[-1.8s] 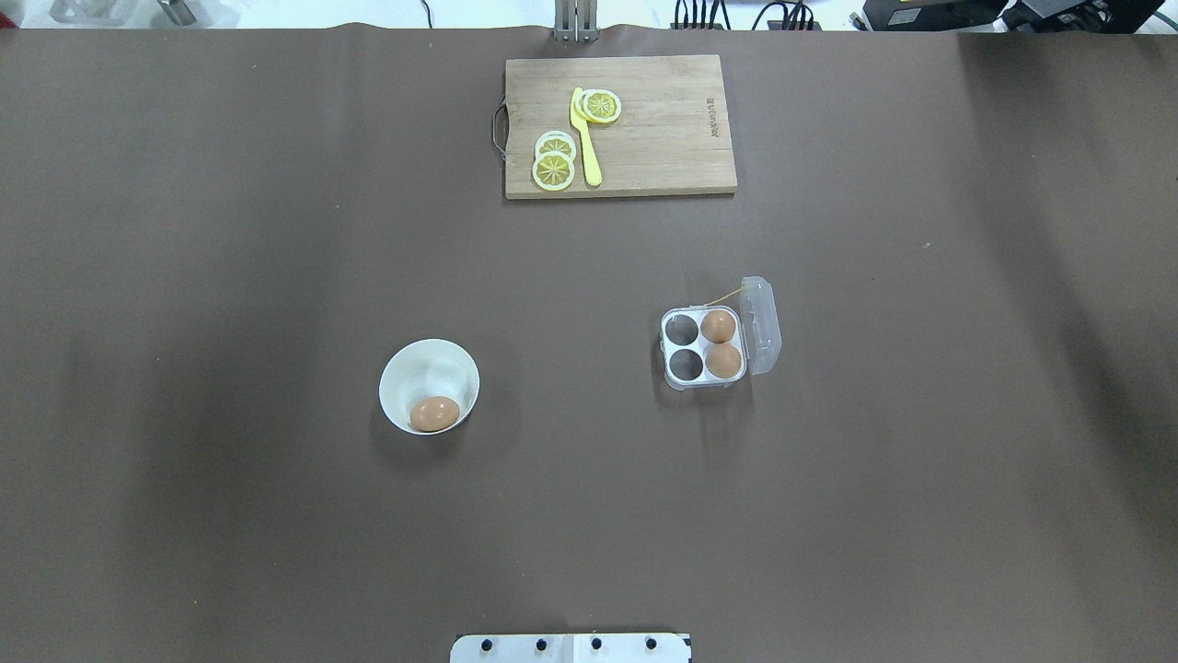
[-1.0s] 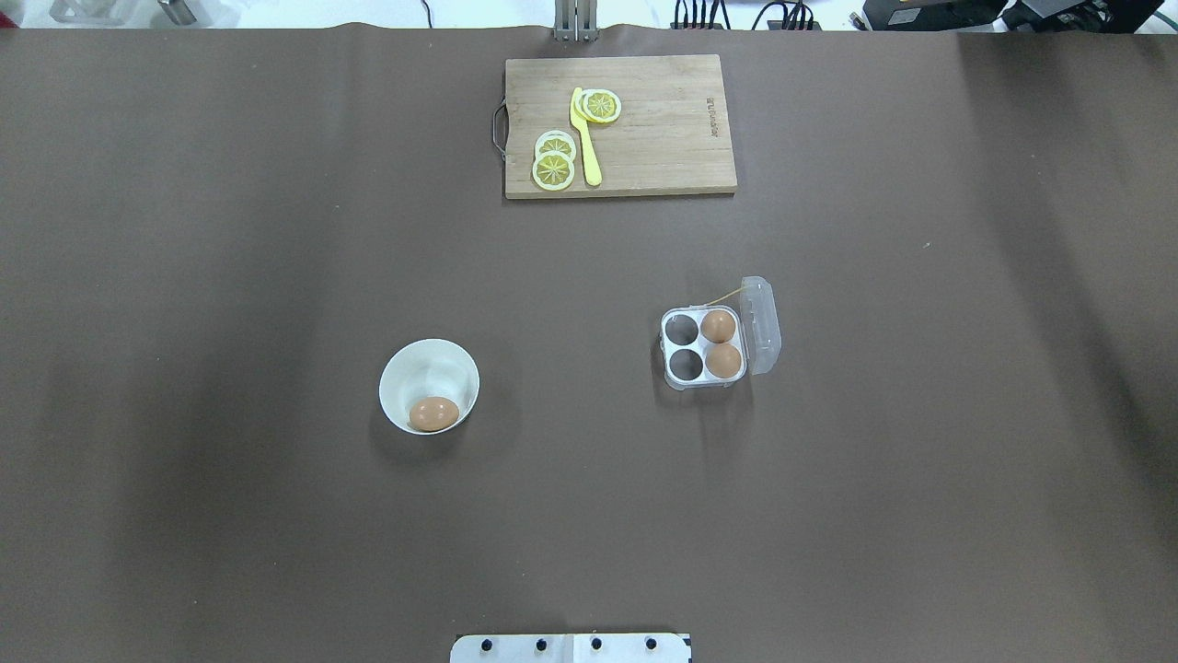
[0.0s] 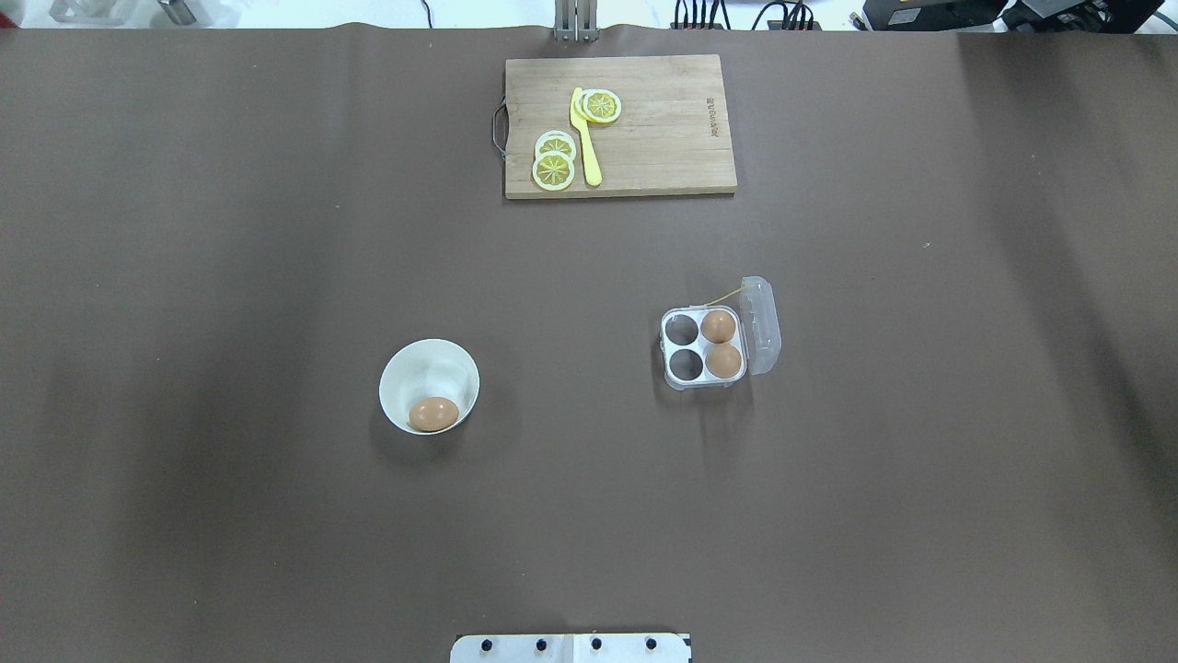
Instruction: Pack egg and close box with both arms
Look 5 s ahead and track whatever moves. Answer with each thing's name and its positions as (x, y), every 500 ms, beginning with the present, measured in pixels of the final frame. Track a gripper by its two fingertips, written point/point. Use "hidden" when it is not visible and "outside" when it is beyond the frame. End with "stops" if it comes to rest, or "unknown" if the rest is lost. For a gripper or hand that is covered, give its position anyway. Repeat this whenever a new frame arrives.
robot's left gripper: outside outside outside outside (109, 221)/(181, 205) (261, 287)/(330, 246) (358, 334)/(413, 281) (362, 334)/(411, 284) (355, 330)/(407, 289) (367, 336)/(406, 295) (398, 378)/(426, 342)

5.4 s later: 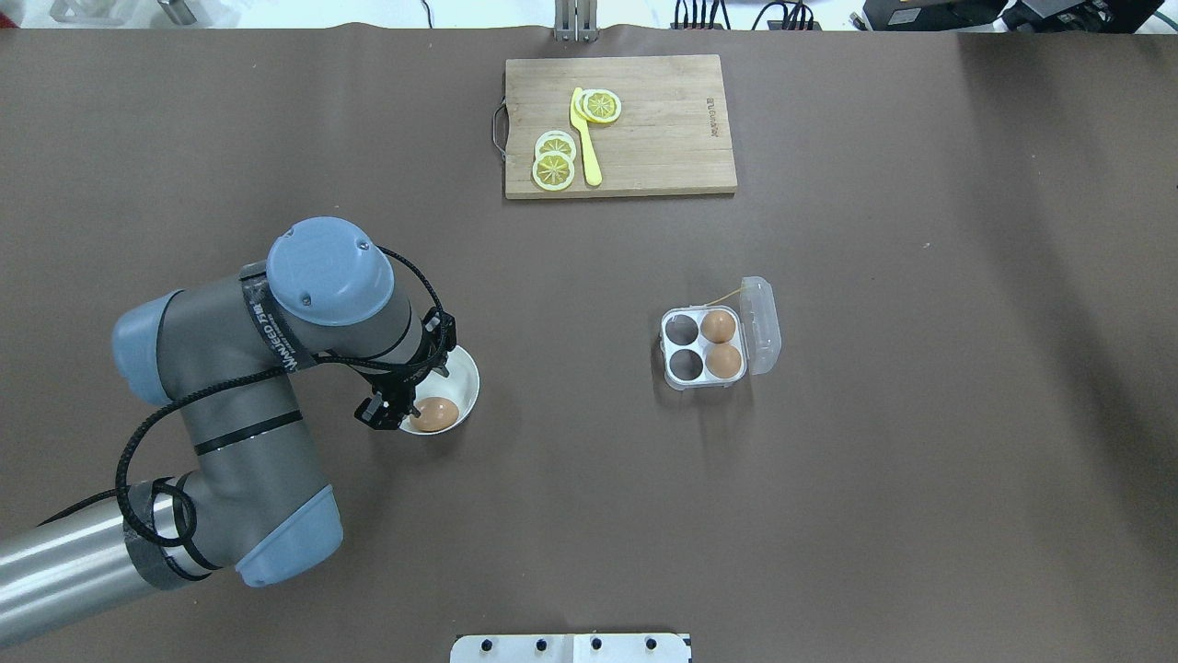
brown egg: (434, 413) (434, 413) (435, 413) (436, 416) (437, 416) (438, 416) (438, 416) (439, 406) (436, 387) (468, 337) (532, 286)
robot's left gripper: (413, 408)/(439, 372) (416, 419)/(444, 381) (414, 416)/(440, 379) (421, 427)/(448, 385) (422, 431)/(449, 389) (423, 430)/(449, 390) (427, 430)/(449, 395) (431, 427)/(451, 398) (424, 398)/(452, 374) (432, 350)/(469, 339) (529, 289)/(560, 302)
robot's right gripper: outside outside outside outside outside outside outside outside outside (1173, 187)/outside (1160, 194)/outside

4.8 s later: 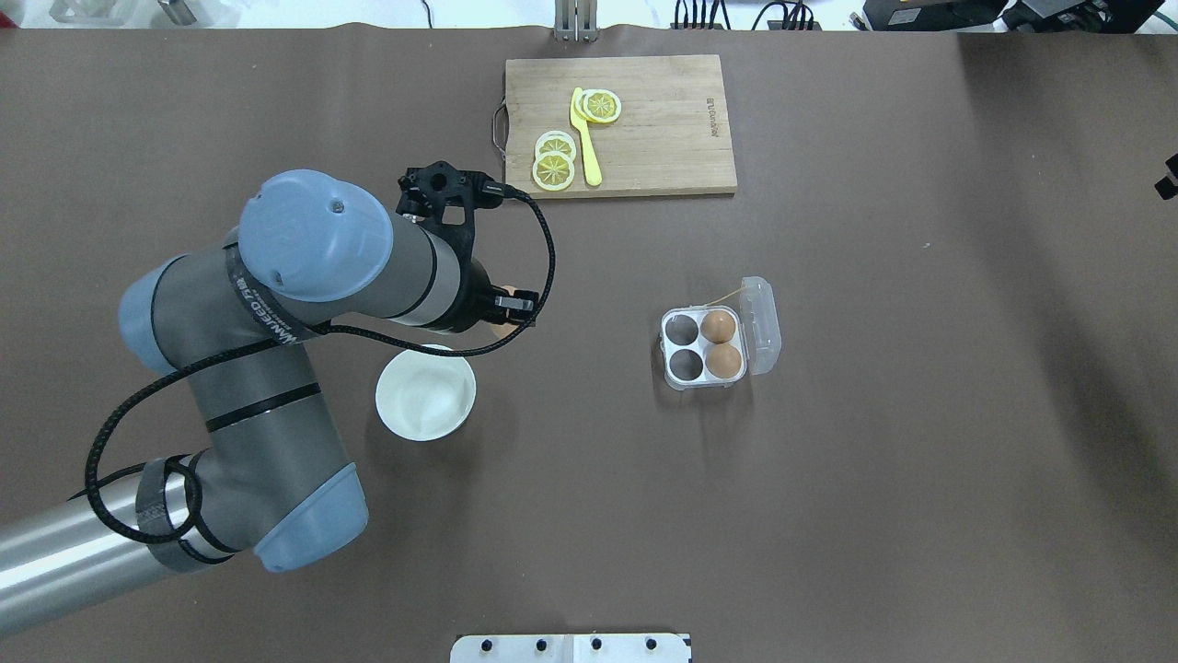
brown egg: (510, 300) (565, 264) (641, 281) (674, 316) (678, 331) (683, 342) (687, 351) (687, 354) stops
robot's left gripper: (488, 313)/(524, 317) (556, 256)/(581, 279) (632, 268)/(657, 295) (653, 291)/(680, 317) (662, 299)/(688, 324) (674, 308)/(699, 333) (680, 323)/(703, 349) (678, 323)/(701, 349) (680, 322)/(705, 349) (666, 311)/(715, 363) (665, 304)/(713, 356)
robot's right gripper: (1165, 192)/outside (1155, 196)/outside (1151, 196)/outside (1147, 192)/outside (1145, 192)/outside (1143, 193)/outside (1141, 194)/outside (1139, 195)/outside (1136, 194)/outside stops

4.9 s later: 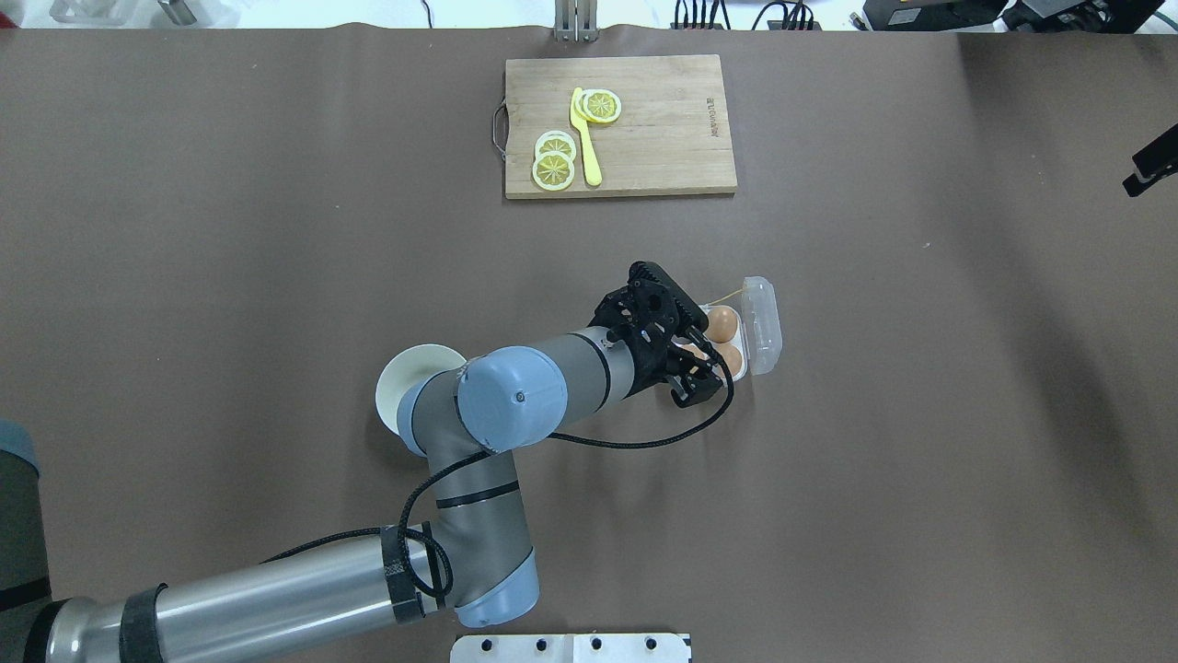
robot's left gripper: (666, 306)/(715, 358) (576, 240)/(629, 287) (339, 157)/(403, 191) (118, 129)/(194, 140) outside/(70, 128) outside/(53, 129) outside/(40, 121) outside/(16, 113) outside outside outside
robot's right gripper: (1131, 189)/outside (1099, 179)/(1168, 170) (1033, 167)/(1102, 158) (916, 213)/(975, 204) (833, 275)/(837, 275) (773, 311)/(773, 311) (715, 319)/(715, 319) (731, 272)/(731, 272) (905, 191)/(905, 191) (1081, 184)/(1127, 182) outside

